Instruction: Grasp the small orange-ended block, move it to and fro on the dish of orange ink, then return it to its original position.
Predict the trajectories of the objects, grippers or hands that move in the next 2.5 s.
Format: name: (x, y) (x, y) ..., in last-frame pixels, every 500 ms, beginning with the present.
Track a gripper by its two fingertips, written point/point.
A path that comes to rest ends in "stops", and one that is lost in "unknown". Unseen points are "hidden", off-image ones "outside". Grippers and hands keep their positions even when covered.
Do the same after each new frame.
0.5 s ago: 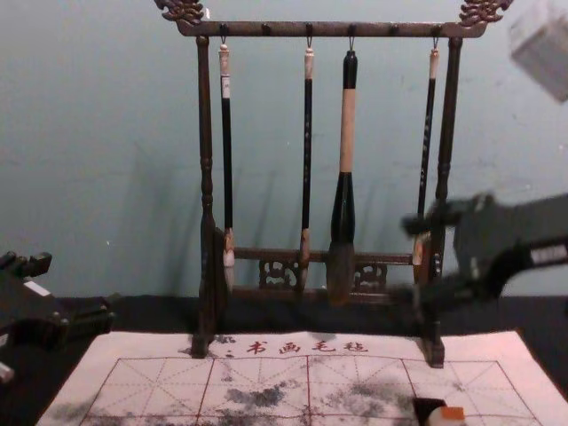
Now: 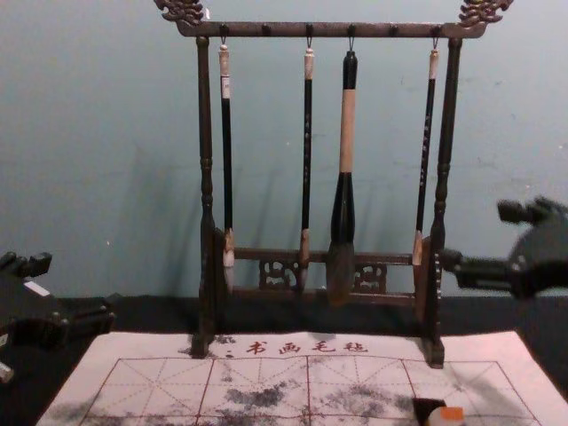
robot's right gripper: (447, 259)/(502, 212) (479, 319)/(543, 282) (480, 344)/(544, 307) stops

